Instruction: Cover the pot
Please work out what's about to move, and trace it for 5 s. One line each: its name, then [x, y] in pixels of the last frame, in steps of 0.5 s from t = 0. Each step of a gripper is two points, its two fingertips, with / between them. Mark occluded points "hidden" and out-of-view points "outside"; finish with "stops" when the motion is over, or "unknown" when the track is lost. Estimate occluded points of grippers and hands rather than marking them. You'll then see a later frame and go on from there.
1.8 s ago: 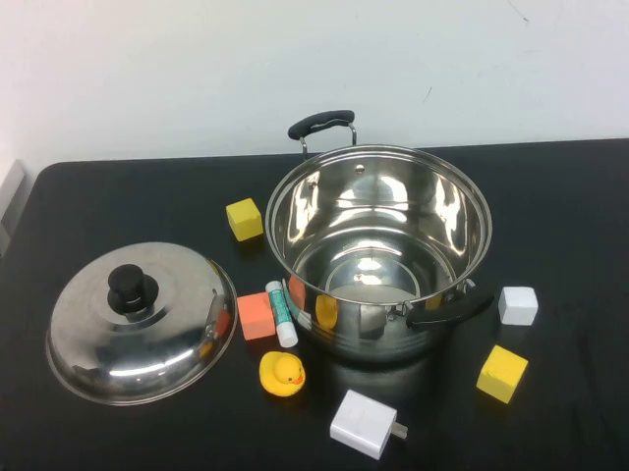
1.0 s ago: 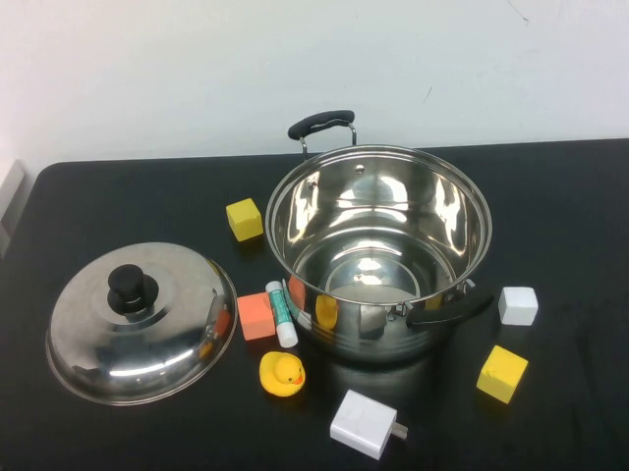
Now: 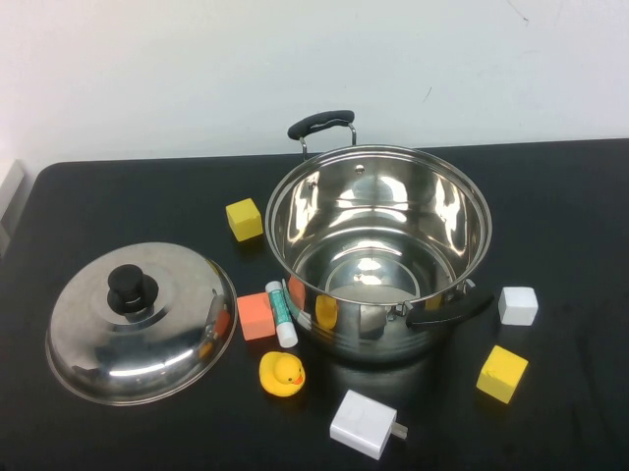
steel pot lid with black knob: [142, 323] [142, 323] [142, 323] [142, 323] [142, 323] [151, 311] [199, 250] [247, 189] [319, 149] [383, 193] [380, 211]
robot's left gripper: outside outside outside outside [64, 236]/[98, 238] [104, 250]/[150, 254] [112, 258]/[140, 260] [48, 122]/[85, 123] [309, 57]/[344, 68] [395, 112]/[424, 124] [393, 136]/[421, 149]

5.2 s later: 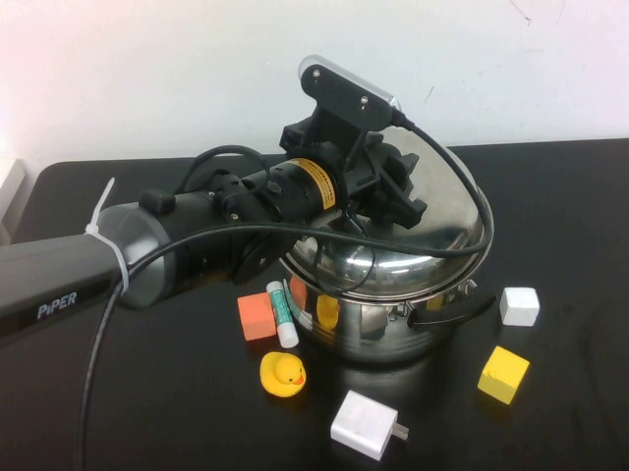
robot's left gripper: [392, 137]/[421, 150] [390, 140]/[419, 153] [386, 148]/[415, 158] [381, 136]/[418, 152] [339, 8]/[370, 26] outside outside [35, 316]/[36, 316] [7, 339]/[7, 339] outside outside

